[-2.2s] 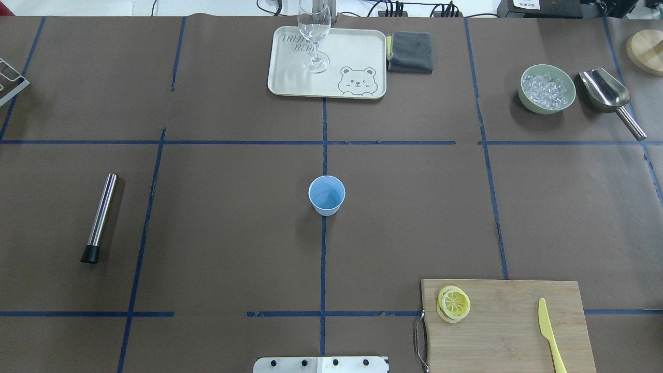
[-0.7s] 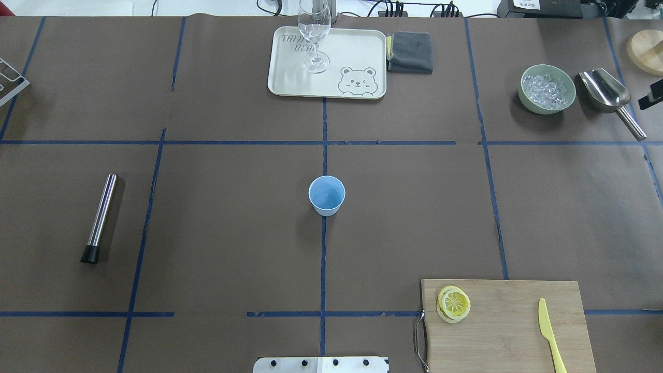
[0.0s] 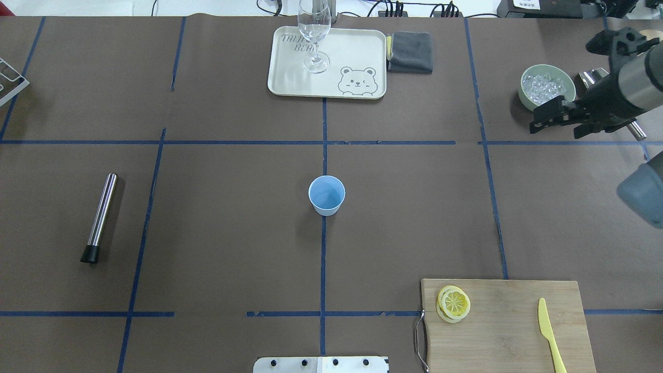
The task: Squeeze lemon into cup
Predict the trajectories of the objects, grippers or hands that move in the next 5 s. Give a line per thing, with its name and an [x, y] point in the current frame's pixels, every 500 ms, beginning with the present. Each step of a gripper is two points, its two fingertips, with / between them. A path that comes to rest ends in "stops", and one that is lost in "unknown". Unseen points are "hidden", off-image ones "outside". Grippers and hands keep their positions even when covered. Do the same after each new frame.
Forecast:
robot's left gripper: outside outside outside outside/[1, 130] stops
robot's right gripper: [519, 137]/[560, 142] [456, 192]/[498, 198] [436, 255]/[476, 259] [430, 290]/[470, 290] [431, 293]/[470, 293] [432, 295]/[472, 294] [431, 303]/[471, 301] [433, 303]/[473, 302] [433, 304]/[474, 302] [435, 304]/[473, 303] [438, 304]/[468, 303]

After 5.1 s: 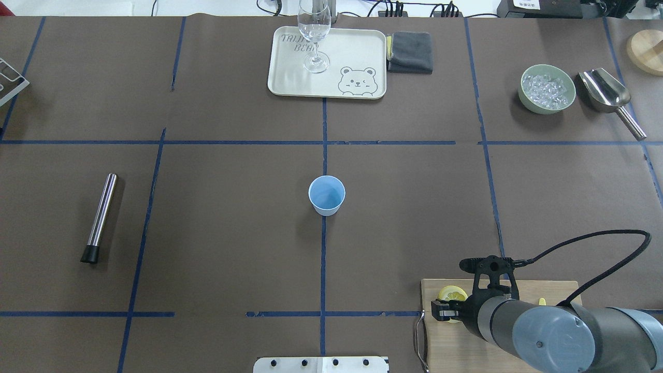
lemon slice: [455, 303] [454, 301] [452, 299] [450, 297] [450, 292] [451, 281] [446, 268] [418, 247] [368, 212] [319, 177] [321, 180]
robot's right gripper: [439, 304]/[467, 303] [439, 303]/[466, 302] [440, 301]/[466, 300] [440, 299]/[461, 298] [440, 295]/[461, 295] [440, 283]/[462, 283] [442, 271]/[465, 273] [397, 244]/[421, 247] [337, 200]/[360, 203] [307, 173]/[330, 177] [310, 172]/[335, 177]

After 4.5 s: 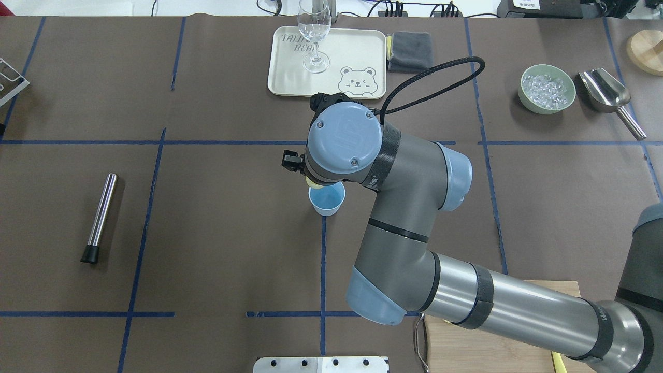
lemon slice: [318, 176] [321, 180] [323, 183] [326, 190] [326, 198] stops
robot's left gripper: outside/[1, 131] outside/[2, 130] outside/[2, 129] outside/[2, 129] outside/[5, 126] [11, 135]/[50, 136] [54, 166]/[92, 168] [72, 180]/[111, 182] [81, 191]/[120, 193] [85, 195]/[122, 198] [83, 197]/[120, 199]
robot's right gripper: [307, 173]/[330, 177] [310, 172]/[335, 177] [313, 180]/[340, 185] [311, 181]/[341, 187] [306, 180]/[348, 187] [370, 163]/[414, 164] [456, 129]/[500, 124] [532, 110]/[575, 103] [541, 107]/[584, 100] stops

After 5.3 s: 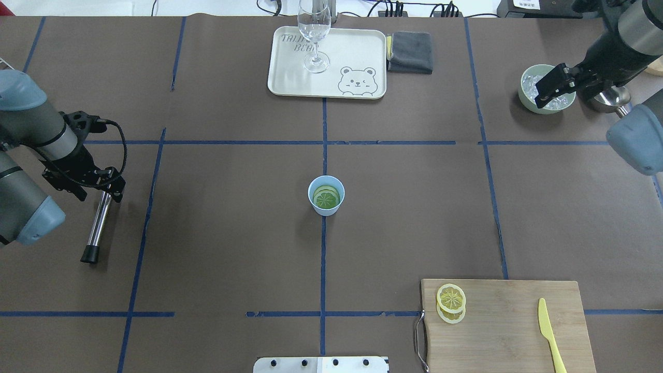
steel muddler with black tip: [101, 219] [100, 219] [99, 218] [98, 216] [97, 156] [109, 102] [168, 97] [205, 108] [217, 99] [226, 88] [238, 83]
robot's left gripper: [84, 198]/[119, 200] [95, 200]/[114, 202] [99, 201]/[112, 202] [99, 191]/[110, 193] [95, 135]/[108, 137] [100, 60]/[115, 61] [156, 81]/[171, 79] [194, 91]/[209, 87] [214, 79]/[229, 76] [213, 63]/[228, 59] [221, 69]/[237, 67]
robot's right gripper: [538, 104]/[582, 98] [538, 104]/[582, 97] [540, 103]/[583, 96] [539, 103]/[583, 96] [538, 104]/[581, 98] [535, 106]/[578, 100] [534, 106]/[577, 102] [534, 107]/[577, 103] [533, 107]/[576, 104] [537, 104]/[580, 101] [555, 106]/[599, 104]

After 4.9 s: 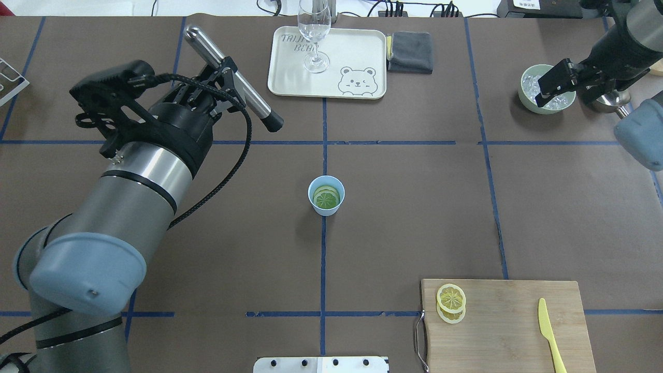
steel muddler with black tip: [234, 79] [258, 102] [286, 121] [306, 136] [318, 148] [324, 155] [325, 164] [324, 173] [323, 177] [328, 173] [330, 155]
robot's left gripper: [219, 69]/[234, 66] [242, 88]/[258, 89] [273, 107]/[288, 110] [296, 122]/[312, 125] [306, 135]/[321, 139] [316, 141]/[331, 144] [317, 147]/[330, 151] [317, 159]/[330, 163] [316, 163]/[329, 167] [322, 159]/[335, 163] [320, 144]/[334, 150]
robot's right gripper: [548, 105]/[592, 103] [598, 108]/[643, 106] [651, 114]/outside [660, 117]/outside stops

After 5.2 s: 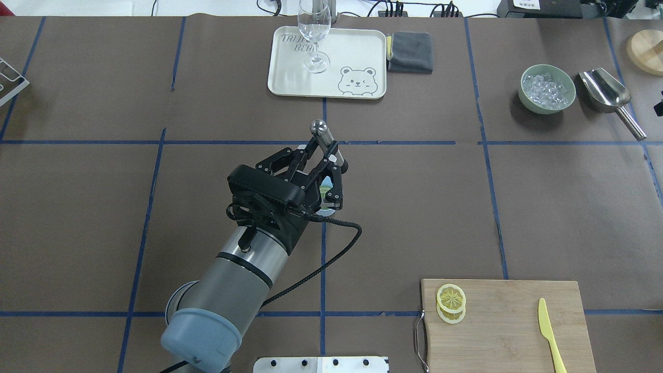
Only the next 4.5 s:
steel muddler with black tip: [329, 147] [322, 130] [255, 97] [153, 55] [101, 80] [67, 129] [62, 159] [64, 184] [76, 202] [87, 206]
robot's left gripper: [320, 138]/[335, 143] [301, 108]/[315, 115] [237, 73]/[249, 82] [135, 20]/[148, 29] [90, 57]/[104, 65] [63, 108]/[78, 112] [44, 147]/[60, 150] [59, 165]/[74, 167] [82, 184]/[95, 186] [87, 186]/[99, 188]
robot's right gripper: [659, 112]/outside [658, 109]/outside [655, 104]/outside stops

